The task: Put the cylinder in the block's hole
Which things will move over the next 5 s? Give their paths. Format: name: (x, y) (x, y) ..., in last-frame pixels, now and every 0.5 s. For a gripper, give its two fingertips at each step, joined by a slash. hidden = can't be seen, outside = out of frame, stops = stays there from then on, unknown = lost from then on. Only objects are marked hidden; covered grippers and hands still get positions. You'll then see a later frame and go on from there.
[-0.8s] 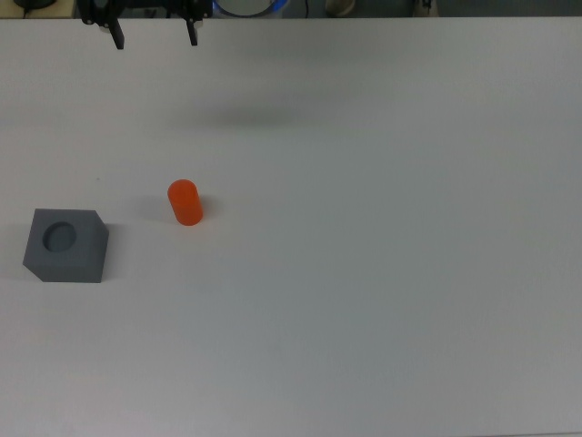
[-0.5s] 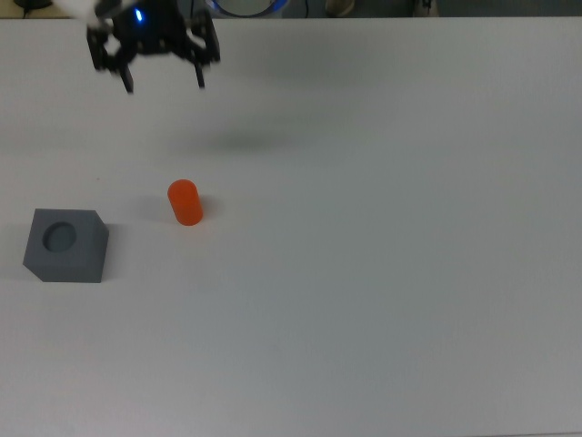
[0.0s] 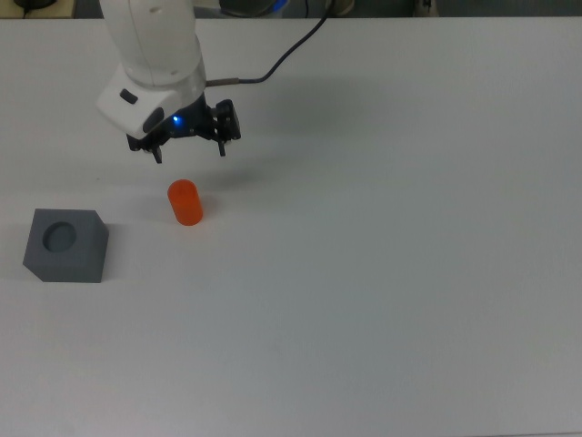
orange cylinder: (185, 202) (185, 202) (185, 202) (185, 202) (186, 204) (160, 213) (85, 215) (43, 219) (49, 221) stops
gripper: (162, 158)/(220, 152) (166, 178)/(222, 172) (161, 191)/(216, 184) (159, 196)/(211, 190) (170, 199)/(200, 196) (142, 205)/(174, 204) (55, 191)/(89, 195) (24, 207)/(58, 213) (30, 209)/(63, 214) (38, 205)/(71, 209) (14, 190)/(78, 199)

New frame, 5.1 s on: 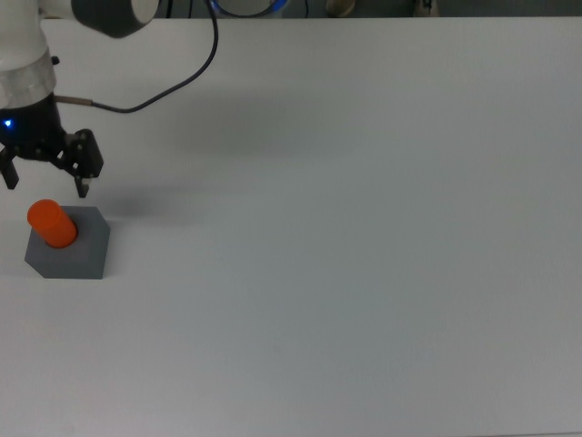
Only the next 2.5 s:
gripper: (16, 186)/(82, 194) (64, 122)/(133, 123) (74, 117)/(142, 117) (79, 117)/(147, 116) stops

